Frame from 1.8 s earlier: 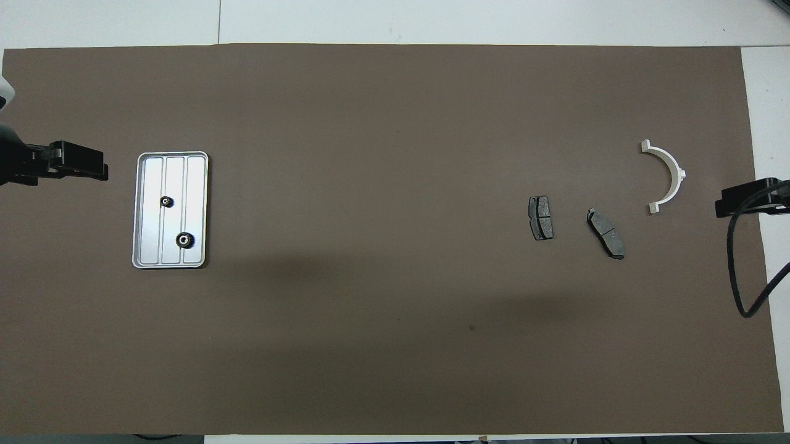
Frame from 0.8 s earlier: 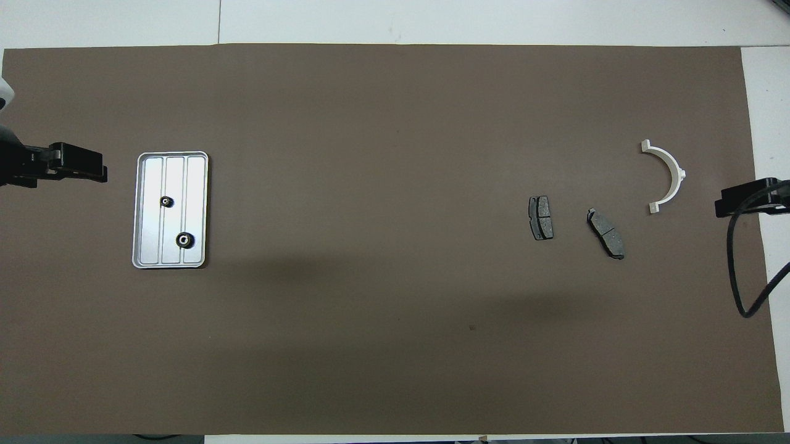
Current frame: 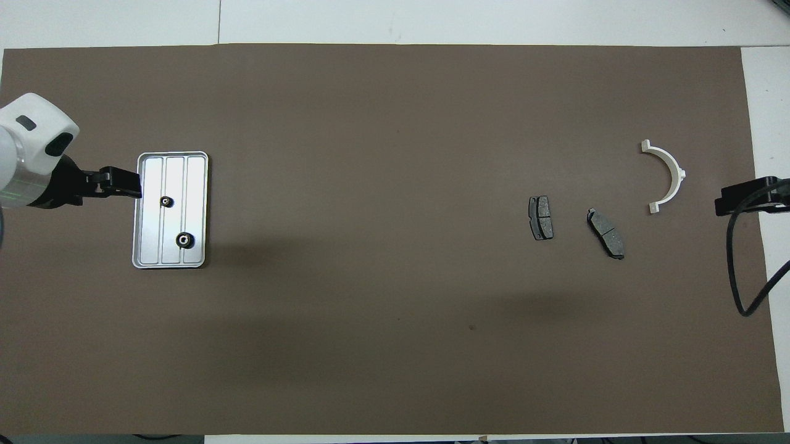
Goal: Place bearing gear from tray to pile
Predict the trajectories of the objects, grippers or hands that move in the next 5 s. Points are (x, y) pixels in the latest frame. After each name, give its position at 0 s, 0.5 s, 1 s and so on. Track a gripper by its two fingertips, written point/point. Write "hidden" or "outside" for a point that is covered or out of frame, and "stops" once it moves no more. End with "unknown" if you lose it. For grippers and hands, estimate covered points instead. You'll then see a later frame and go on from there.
larger black bearing gear: (185, 241) (185, 241) (185, 241) (185, 241) (185, 241) (185, 241) (185, 241) (184, 233) (186, 208) hidden hidden
robot's left gripper: (134, 190)/(77, 197) (164, 205)/(120, 214) (180, 210)/(140, 219) (191, 219)/(156, 227) (195, 226)/(160, 235) (195, 231)/(164, 238) (195, 233)/(165, 241) (189, 236)/(174, 239) (191, 204)/(174, 208) (288, 191)/(271, 197) (384, 192)/(368, 199)

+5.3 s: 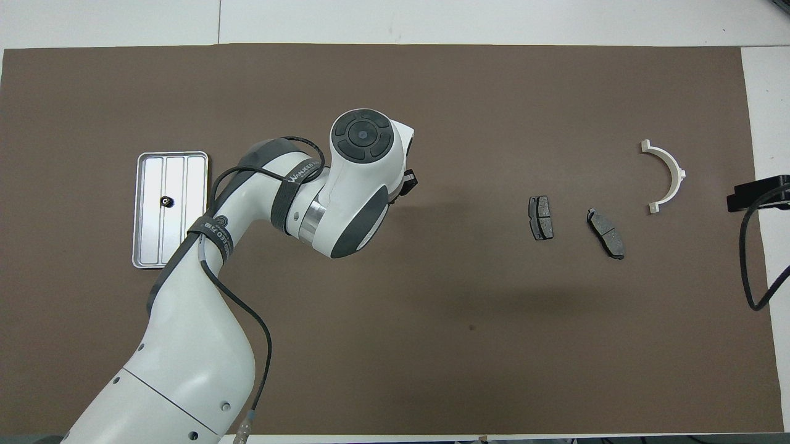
robot's left gripper: (389, 198)/(374, 204) (399, 213)/(385, 220) (408, 217)/(393, 224) (408, 220)/(394, 226) (417, 215)/(384, 231) (402, 186)/(364, 209) (373, 167)/(337, 193) (299, 166)/(257, 186) (215, 178)/(169, 183) (178, 186)/(142, 188) (165, 192)/(142, 194)
robot's right gripper: outside/(734, 203) outside/(732, 203) outside/(733, 201) outside/(732, 200) outside/(728, 200) outside/(724, 199) (763, 177)/(696, 183) (670, 150)/(611, 155) (565, 150)/(509, 153) (459, 195)/(406, 195) (441, 200)/(391, 201)

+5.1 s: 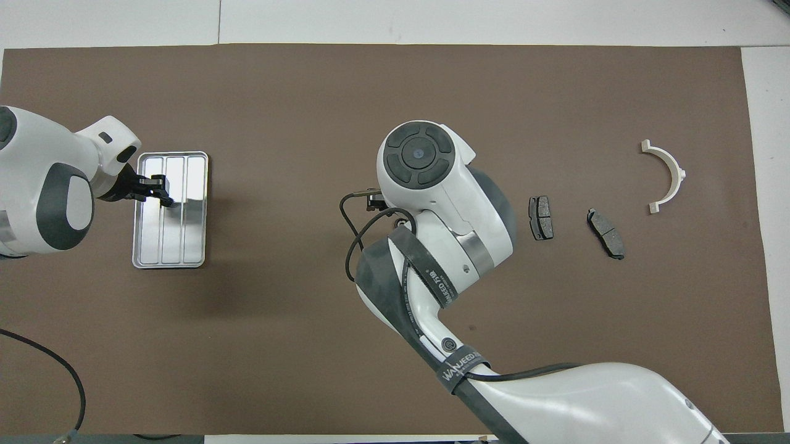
smaller black bearing gear: (167, 201) (167, 201) (167, 201) (167, 200) (173, 194) (178, 188) (195, 186) (222, 188) hidden hidden hidden
robot's left gripper: (164, 193)/(141, 194) (168, 200)/(149, 201) (169, 199)/(150, 200) (171, 199)/(153, 200) (170, 199)/(159, 200) (169, 190)/(158, 191) (211, 185)/(200, 187) (222, 186)/(211, 189) (276, 189)/(265, 192) (380, 197)/(369, 202) (415, 206)/(405, 211)
robot's right gripper: (438, 203)/(389, 205) (425, 213)/(379, 216) (424, 212)/(379, 214) (428, 220)/(385, 223) (427, 223)/(385, 226) (426, 223)/(384, 226) (424, 224)/(383, 226) (410, 225)/(394, 226) (465, 185)/(449, 188) (627, 133)/(609, 138) (646, 143)/(630, 149)

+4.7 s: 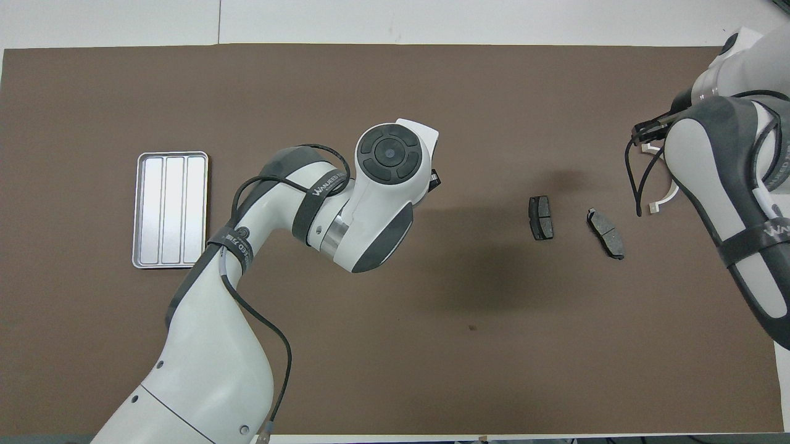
robot's left gripper: (407, 195)/(397, 200) (417, 210)/(407, 215) (415, 213)/(406, 218) (417, 213)/(402, 220) (384, 163)/(345, 190) (205, 129)/(151, 161) (81, 167)/(13, 189) (81, 193)/(13, 210) (82, 187)/(15, 204) (89, 188)/(23, 204) (91, 188)/(25, 203)
robot's right gripper: (653, 133)/(635, 138) (641, 149)/(625, 154) (631, 155)/(616, 160) (624, 160)/(609, 165) (621, 163)/(606, 168) (623, 161)/(600, 169) (613, 142)/(575, 150) (522, 171)/(476, 175) (475, 193)/(428, 196) (432, 216)/(386, 222) (432, 215)/(389, 221)

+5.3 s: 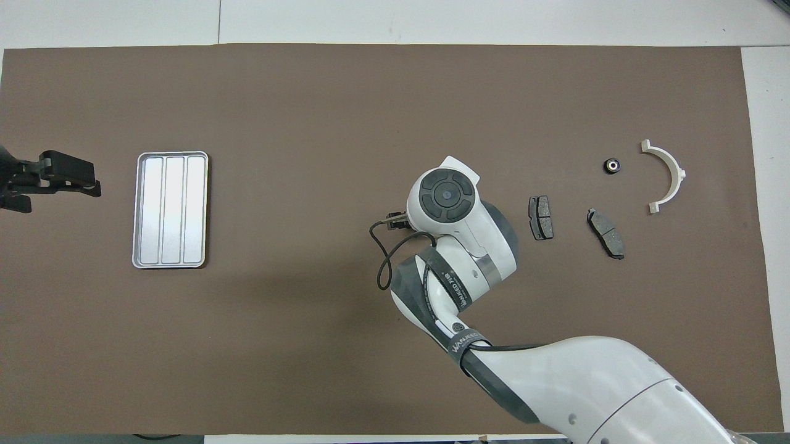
robot's right gripper: (445, 215)/(403, 221) (441, 216)/(400, 223) (435, 216)/(399, 222) (413, 220)/(402, 221) (479, 165)/(468, 167) (583, 138)/(572, 141) (579, 149)/(568, 153) (583, 159)/(573, 163) (583, 166)/(574, 170) (583, 168)/(572, 172) (601, 151)/(562, 166)

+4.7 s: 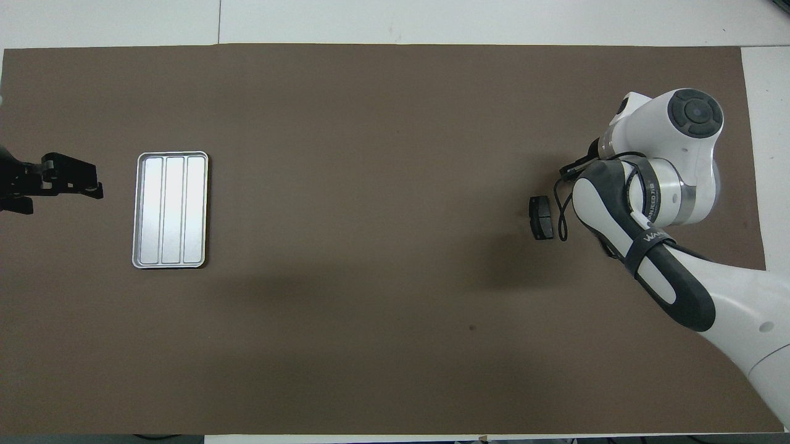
robot's right gripper: (589, 165)/(567, 174) (605, 139)/(562, 152) (658, 111)/(600, 124) (707, 148)/(637, 157) (785, 154)/(712, 155) outside/(723, 185) (788, 192)/(716, 191) (788, 197)/(716, 195) stops

